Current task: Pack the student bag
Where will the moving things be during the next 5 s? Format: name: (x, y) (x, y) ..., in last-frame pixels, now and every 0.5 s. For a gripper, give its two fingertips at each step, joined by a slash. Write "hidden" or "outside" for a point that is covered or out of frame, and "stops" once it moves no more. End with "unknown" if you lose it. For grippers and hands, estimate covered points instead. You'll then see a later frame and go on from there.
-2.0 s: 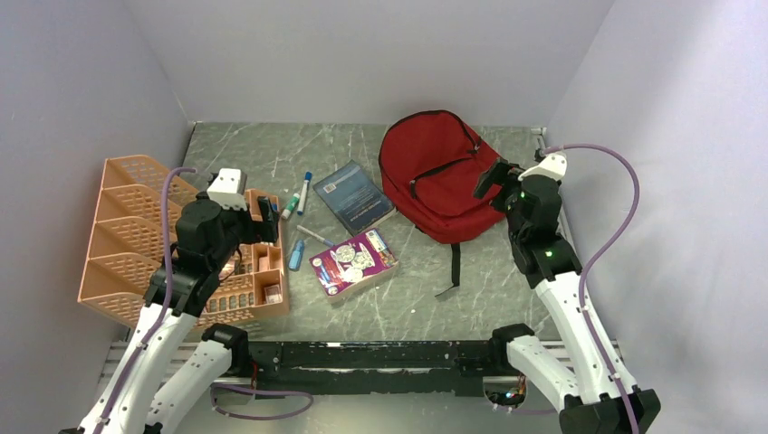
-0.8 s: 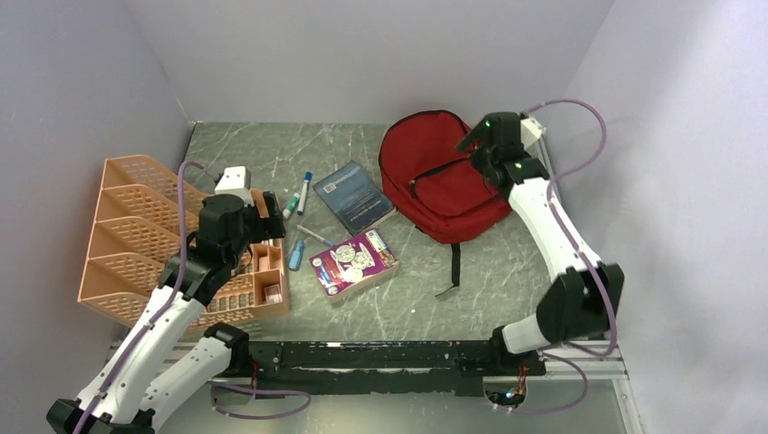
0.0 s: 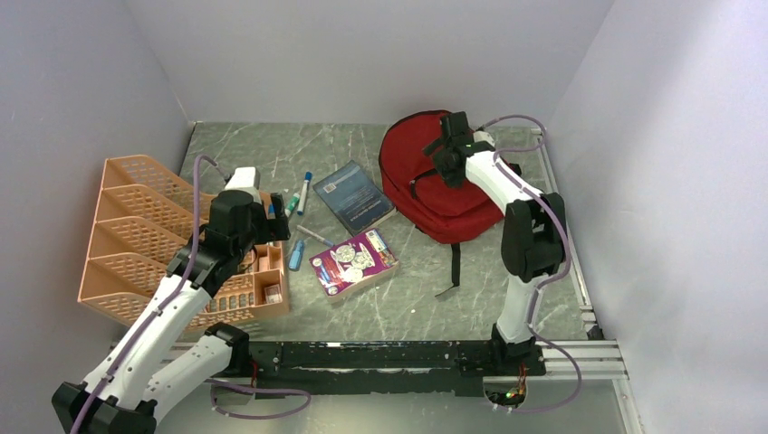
red backpack: (443, 176) (443, 176) (442, 175) (440, 165) (444, 175) (404, 203) (424, 227) (427, 227) (429, 228) (437, 239) (439, 244)
robot's left gripper: (250, 221)/(286, 219) (252, 220)/(288, 217) (279, 201)/(313, 197) (321, 139)/(351, 138) (292, 145)/(321, 141) (290, 160)/(319, 156) (325, 193)/(348, 189) (342, 204)/(365, 200) (360, 209)/(367, 209) (381, 246)/(381, 247) (374, 260)/(374, 260)
robot's right gripper: (428, 157)/(444, 178) (424, 159)/(433, 171) (430, 161)/(430, 161) (438, 138)/(438, 138) (442, 136)/(442, 136) (406, 176)/(406, 176) (434, 209)/(434, 209) (433, 217)/(441, 216) (434, 227)/(451, 226) (437, 200)/(449, 203) (431, 230)/(438, 231)

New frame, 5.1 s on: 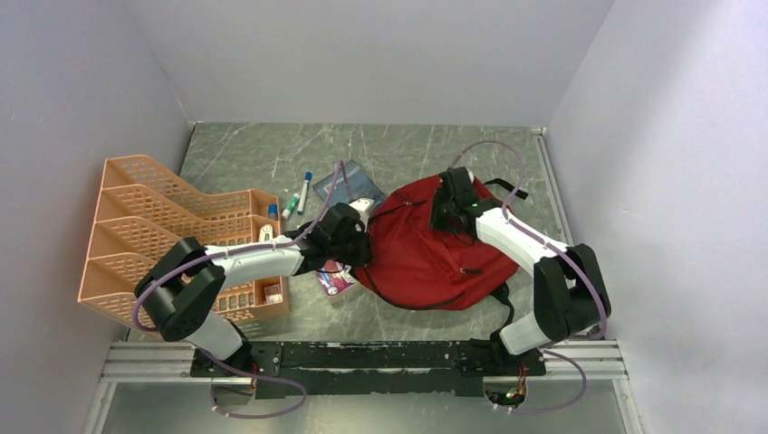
robot's left gripper: (373, 259)/(374, 260) (370, 208)/(390, 211) (390, 198)/(409, 195) (395, 194)/(412, 188) (398, 197)/(413, 191) (404, 199)/(413, 195) (409, 193)/(409, 193) (402, 190)/(402, 190) (383, 201)/(383, 201) (360, 212)/(360, 212) (352, 219)/(352, 219)
robot's right gripper: (430, 223)/(442, 225) (421, 193)/(434, 196) (420, 216)/(430, 219) (419, 220)/(428, 223) (419, 222)/(427, 225) (420, 223)/(427, 225) (420, 224)/(427, 226) (421, 223)/(428, 226) (423, 224)/(430, 227) (424, 224)/(431, 227) (417, 212)/(430, 215)

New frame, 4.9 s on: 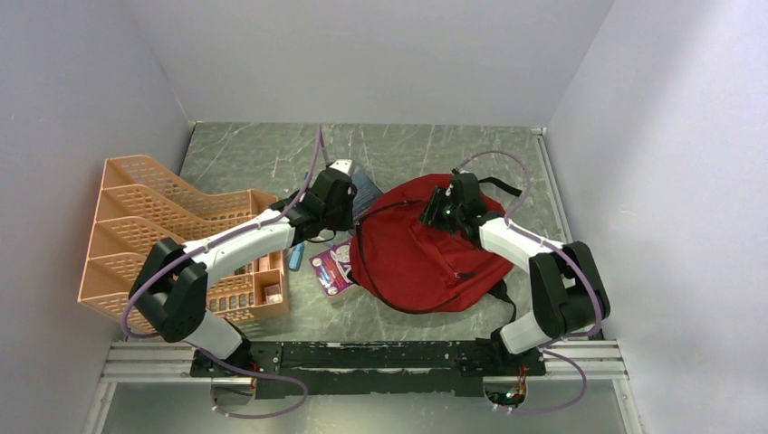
red backpack: (434, 245) (434, 245) (434, 245) (434, 245) (433, 244) (434, 223) (437, 187) (439, 184) (441, 190) (450, 213) (457, 222)
robot's left gripper: (352, 219)/(352, 219) (358, 222)/(358, 222) (359, 221)/(359, 221) (359, 220)/(359, 220) (361, 219)/(361, 219) (377, 180)/(377, 180) (415, 107)/(415, 107) (404, 115)/(404, 115) (365, 128)/(365, 128) (377, 155)/(377, 155) (429, 148)/(429, 148)
robot's right gripper: (419, 217)/(431, 221) (400, 166)/(416, 159) (385, 202)/(381, 183) (371, 229)/(363, 214) (370, 221)/(367, 213) (379, 181)/(379, 181) (423, 113)/(423, 113) (463, 112)/(463, 112) (480, 138)/(480, 138) (491, 177)/(493, 178) (501, 179)/(519, 180)

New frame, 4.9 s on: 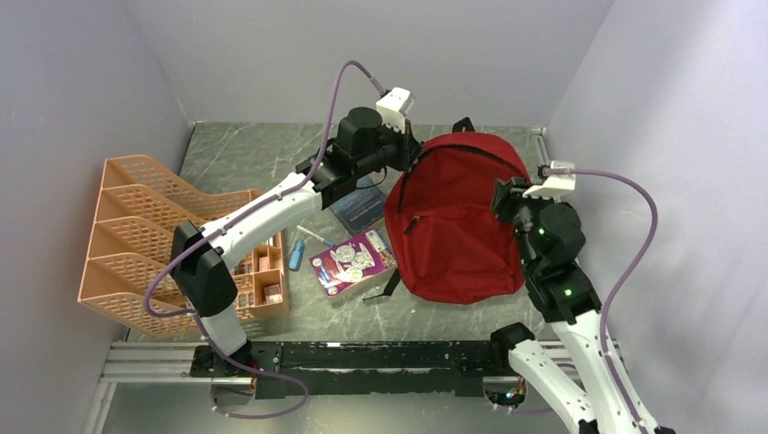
red backpack: (457, 219) (456, 243) (441, 254) (433, 259) (433, 260) (433, 260) (433, 260) (439, 250) (450, 202) (456, 179) (458, 179)
robot's left gripper: (424, 149)/(424, 149) (442, 162)/(442, 162) (393, 190)/(393, 190) (355, 226)/(355, 226) (352, 227)/(352, 227) (351, 227)/(351, 227) (350, 227)/(350, 227) (364, 206)/(364, 206) (414, 147)/(414, 147) (393, 147)/(393, 147) (391, 172)/(391, 172)
robot's right gripper: (498, 179)/(514, 181) (474, 181)/(495, 172) (426, 199)/(437, 179) (399, 202)/(397, 179) (373, 208)/(365, 187) (371, 216)/(362, 199) (365, 208)/(364, 204) (395, 175)/(395, 175) (454, 112)/(455, 112) (482, 99)/(482, 99) (479, 104)/(479, 104)

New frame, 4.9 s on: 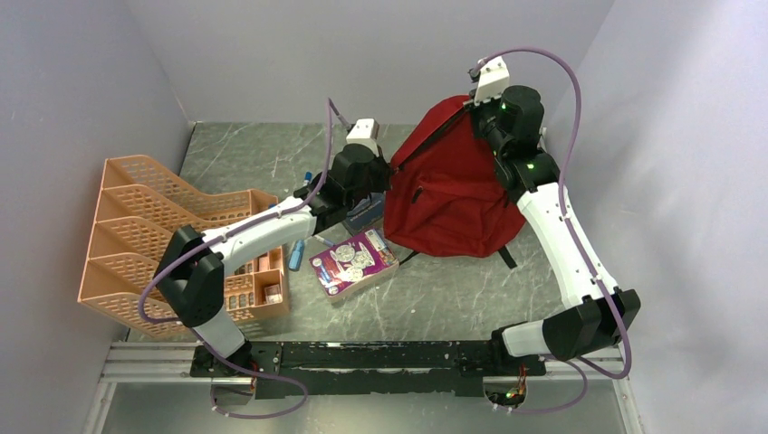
red backpack: (456, 182) (468, 156) (447, 159) (447, 170) (461, 192) (430, 201) (419, 201) (421, 201) (422, 200) (426, 204) (432, 208)
robot's left gripper: (391, 169)/(391, 169) (365, 170)/(386, 173) (312, 159)/(336, 158) (339, 135)/(361, 132) (408, 208)/(423, 214) (373, 264)/(387, 268) (336, 222)/(363, 224) (358, 151)/(384, 158) (364, 158)/(376, 164) (382, 177)/(382, 177) (401, 240)/(407, 243)
robot's right gripper: (479, 104)/(479, 104) (496, 91)/(496, 90) (473, 88)/(473, 88) (463, 108)/(463, 108) (439, 109)/(441, 107) (414, 173)/(427, 153) (432, 179)/(451, 186) (406, 240)/(426, 247) (416, 255)/(436, 262) (457, 221)/(476, 233) (469, 188)/(488, 201)

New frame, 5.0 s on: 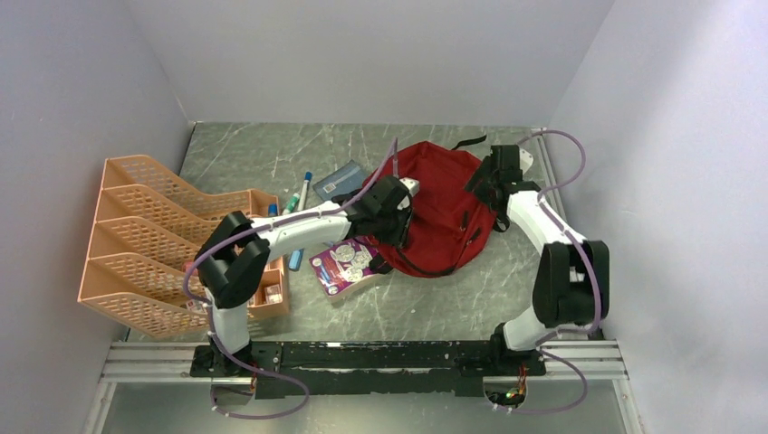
robot's left gripper: (398, 240)/(407, 243) (367, 216)/(392, 220) (361, 214)/(382, 216) (360, 238)/(360, 238) (361, 239)/(361, 239) (361, 239)/(361, 239) (360, 237)/(360, 237) (361, 234)/(361, 234) (363, 232)/(364, 232) (359, 231)/(371, 233) (363, 198)/(381, 200)
robot's right gripper: (470, 188)/(489, 201) (437, 193)/(459, 198) (412, 220)/(433, 220) (393, 234)/(412, 229) (379, 252)/(396, 242) (394, 244)/(395, 243) (421, 183)/(421, 183) (458, 166)/(458, 166) (461, 181)/(470, 182) (479, 152)/(502, 155) (462, 161)/(478, 166)

